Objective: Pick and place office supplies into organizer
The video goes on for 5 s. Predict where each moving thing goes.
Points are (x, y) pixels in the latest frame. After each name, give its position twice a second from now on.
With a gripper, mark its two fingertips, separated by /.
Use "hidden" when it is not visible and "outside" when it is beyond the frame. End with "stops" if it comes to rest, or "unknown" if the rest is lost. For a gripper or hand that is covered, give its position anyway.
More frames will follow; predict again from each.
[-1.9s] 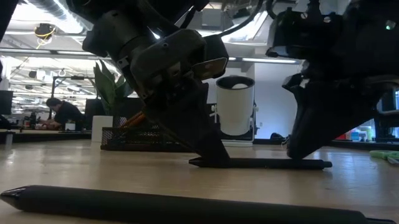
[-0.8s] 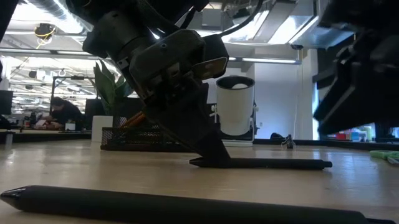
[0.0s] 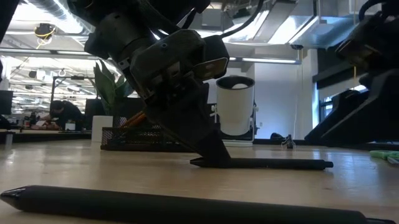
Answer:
black pen: (262, 164) (262, 163) (262, 163) (262, 162) (264, 161) (264, 160) (263, 160) (247, 121) (227, 72) (199, 41) (169, 57)
robot's left gripper: (210, 186)/(210, 187) (212, 184)/(213, 184) (212, 184)/(212, 185) (215, 181)/(215, 181) (220, 177)/(221, 177) (223, 159)/(225, 159) (202, 119)/(203, 118) (144, 101)/(146, 101) (115, 116)/(115, 116) (54, 117)/(51, 117) (52, 115)/(48, 116)
robot's right gripper: (325, 141)/(307, 140) (323, 162)/(302, 157) (326, 176)/(306, 168) (329, 184)/(312, 176) (325, 185)/(317, 180) (323, 183)/(318, 181) (320, 178)/(315, 175) (316, 154)/(312, 151) (288, 84)/(284, 82) (224, 36)/(222, 34) (194, 51)/(192, 48)

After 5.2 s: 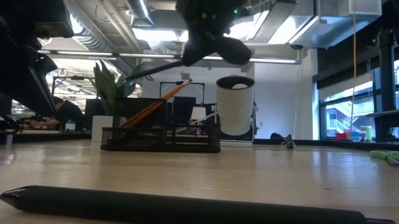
black pen: (160, 69) (158, 82) (158, 90) (158, 99) (152, 108) (150, 112) stops
black pen: (199, 210) (199, 210) (199, 210) (199, 210) (199, 210) (199, 210) (199, 210) (199, 210) (199, 210) (204, 194) (209, 173)
robot's left gripper: (52, 115)/(48, 115) (56, 113)/(53, 113) (56, 113)/(53, 113) (54, 120)/(52, 120) (53, 124)/(50, 124) (69, 112)/(66, 111) (78, 107)/(65, 105) (22, 120)/outside (46, 133)/outside (36, 214)/outside outside
robot's right gripper: (186, 60)/(184, 57) (181, 69)/(179, 66) (180, 72)/(178, 69) (177, 88)/(175, 85) (175, 87)/(169, 78) (181, 32)/(177, 26) (229, 31)/(217, 33) (268, 87)/(255, 85) (293, 78)/(276, 81) (304, 70)/(287, 79) outside/(363, 75)

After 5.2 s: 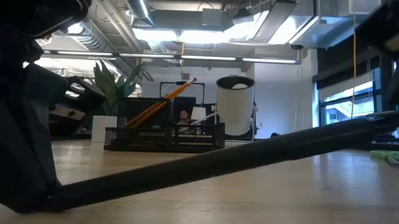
black pen: (211, 164) (211, 164) (211, 164) (210, 154) (204, 105) (198, 56) (190, 36) (177, 58) (165, 80) (159, 91) (155, 91)
robot's left gripper: outside outside outside outside (42, 220)/(41, 221) outside outside outside outside outside outside
robot's right gripper: outside/(397, 103) (355, 110)/(322, 114) (325, 147)/(294, 143) (319, 169)/(293, 159) (312, 166)/(300, 162) (299, 97)/(291, 97) outside (193, 38)/(193, 41) (184, 62)/(185, 64) (178, 77)/(179, 79) (172, 76)/(173, 79)

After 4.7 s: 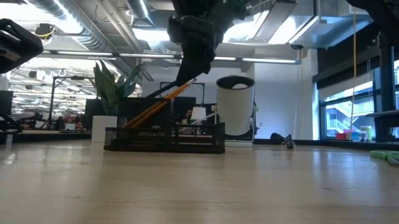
black pen: (158, 93) (153, 90) (151, 93) (150, 97) (150, 103) (148, 110) stops
robot's left gripper: outside outside outside outside outside outside (16, 100)/outside (33, 94)/(13, 87) (44, 91)/(26, 83) (51, 90)/(35, 82) (52, 90)/(36, 82)
robot's right gripper: (176, 78)/(177, 80) (172, 76)/(173, 79) (172, 79)/(173, 81) (170, 83)/(171, 85) (173, 85)/(174, 86) (179, 76)/(181, 80) outside outside/(391, 9) outside outside outside

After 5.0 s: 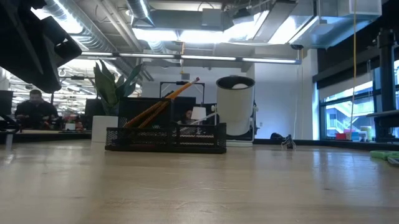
black binder clip: hidden hidden hidden hidden hidden hidden (215, 44) (148, 86) (147, 104) (146, 122) (148, 134)
robot's left gripper: (52, 90)/(36, 82) (52, 90)/(36, 82) (52, 90)/(36, 82) (55, 91)/(40, 83) (62, 92)/(49, 84) (21, 96)/outside (25, 101)/(2, 92) (11, 102)/outside outside outside outside
robot's right gripper: outside outside outside outside outside outside (219, 30)/(219, 30) (145, 80)/(146, 80) (148, 110)/(148, 110) (148, 113)/(150, 112) (150, 114)/(151, 113)

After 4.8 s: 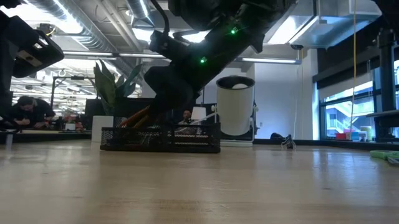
black binder clip: (289, 142) (289, 142) (289, 142) (289, 142) (289, 142) (288, 142) (287, 142) (286, 142) (284, 142) (303, 131) (260, 87)
robot's left gripper: outside outside (8, 96)/outside (22, 95)/outside stops
robot's right gripper: (150, 114)/(151, 113) (157, 86)/(161, 87) (278, 42)/(283, 48) (284, 68)/(296, 69) (281, 114)/(294, 115) (279, 132)/(291, 133) (283, 137)/(290, 138) (286, 144)/(290, 144) (288, 144)/(289, 144) (311, 139)/(312, 139) (280, 96)/(281, 97)

